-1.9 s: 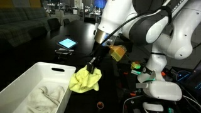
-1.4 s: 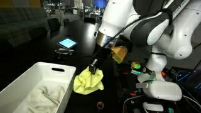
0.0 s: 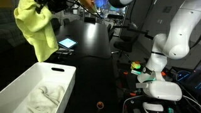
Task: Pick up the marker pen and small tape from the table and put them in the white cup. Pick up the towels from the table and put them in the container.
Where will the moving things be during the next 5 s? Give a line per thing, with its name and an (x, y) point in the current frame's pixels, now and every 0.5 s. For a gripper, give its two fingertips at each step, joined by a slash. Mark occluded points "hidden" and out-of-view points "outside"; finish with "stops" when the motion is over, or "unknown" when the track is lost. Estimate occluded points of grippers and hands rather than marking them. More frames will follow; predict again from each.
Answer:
yellow towel: (37, 29) (29, 54) (46, 104) stops
gripper: (39, 13)/(36, 11) (27, 33)/(24, 33) (43, 41)/(30, 49) (54, 35)/(43, 49) (66, 46)/(58, 55) (81, 62)/(76, 71) (92, 72)/(89, 80) (95, 76)/(92, 85) (95, 78)/(92, 87) (97, 80)/(96, 89) (101, 94)/(101, 104)

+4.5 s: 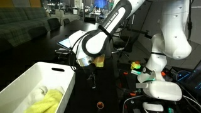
small orange tape roll: (100, 105) (100, 107) (99, 109) hidden hidden hidden (101, 110) (100, 110) hidden (100, 111) (99, 110)
gripper: (98, 80)/(96, 89) (101, 95)/(101, 105) (100, 99)/(99, 109) (100, 99)/(99, 110) (100, 99)/(99, 110) (101, 104)/(101, 110) (101, 104)/(101, 105) (101, 104)/(102, 105) (104, 107)/(105, 111) (98, 107)/outside (96, 107)/outside

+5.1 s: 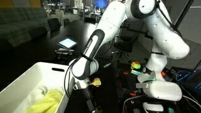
small orange tape roll: (98, 110) hidden hidden hidden hidden hidden hidden (103, 87) (102, 79) (96, 76) (86, 80)
gripper: (96, 107)/outside (98, 106)/outside (101, 108)/outside (101, 112)/outside outside (96, 110)/(96, 110) (100, 101)/(100, 101) (107, 95)/(107, 95) (105, 84)/(105, 84) (99, 80)/(99, 81) (89, 84)/(89, 85)

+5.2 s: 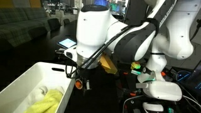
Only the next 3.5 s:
small orange tape roll: (79, 84) (79, 102) hidden hidden hidden hidden hidden hidden
gripper: (84, 89)/(84, 89) (83, 103)/(83, 103) outside outside outside outside (85, 105)/outside (107, 91)/(115, 105)

